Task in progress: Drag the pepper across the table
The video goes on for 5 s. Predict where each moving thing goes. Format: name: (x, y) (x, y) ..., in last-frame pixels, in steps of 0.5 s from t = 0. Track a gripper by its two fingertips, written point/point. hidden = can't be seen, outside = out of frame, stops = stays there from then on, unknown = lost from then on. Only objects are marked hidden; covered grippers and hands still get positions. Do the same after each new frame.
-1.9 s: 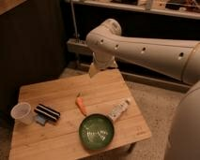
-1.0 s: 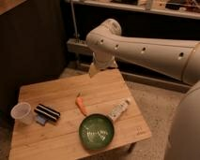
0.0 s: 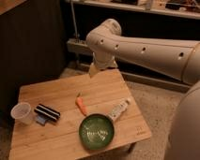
orange pepper: (81, 105) (81, 105) (81, 105) (81, 105) (81, 105) (81, 105) (81, 105) (81, 106) (79, 108) (78, 110) (78, 112)
robot's right gripper: (92, 75)/(113, 66) (90, 78)/(110, 69) (81, 91)/(100, 81) (72, 105)/(90, 93) (66, 109)/(83, 98) (66, 109)/(83, 98) (65, 109)/(81, 98) (66, 110)/(79, 102) (71, 108)/(77, 105) (71, 107)/(76, 104) (73, 108)/(74, 107)

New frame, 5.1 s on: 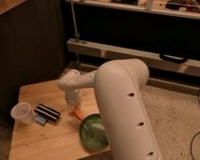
orange pepper: (78, 113) (77, 116) (75, 120) (73, 124) (71, 128) (69, 132) (66, 137) (64, 139) (61, 142) (58, 144) (55, 145)
robot's right gripper: (73, 108)/(74, 108) (72, 113)/(73, 112) (70, 116)/(71, 116) (68, 120)/(69, 119) (66, 123)/(67, 122) (63, 127)/(64, 126) (59, 131)/(60, 130) (56, 133)/(57, 132) (53, 136)/(54, 135) (49, 138)/(50, 137) (47, 140)/(48, 139)

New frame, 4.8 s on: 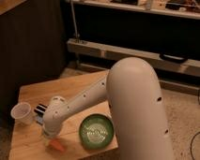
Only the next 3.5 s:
orange pepper: (56, 145) (54, 146) (51, 147) (48, 149) (44, 149) (42, 151) (39, 152) (38, 153)
robot's right gripper: (47, 139)/(48, 138) (45, 141)/(46, 140) (41, 143)/(43, 141) (38, 144)/(39, 142) (35, 145)/(36, 144) (32, 146)/(33, 144) (29, 147)/(30, 146) (27, 148)/(28, 147)

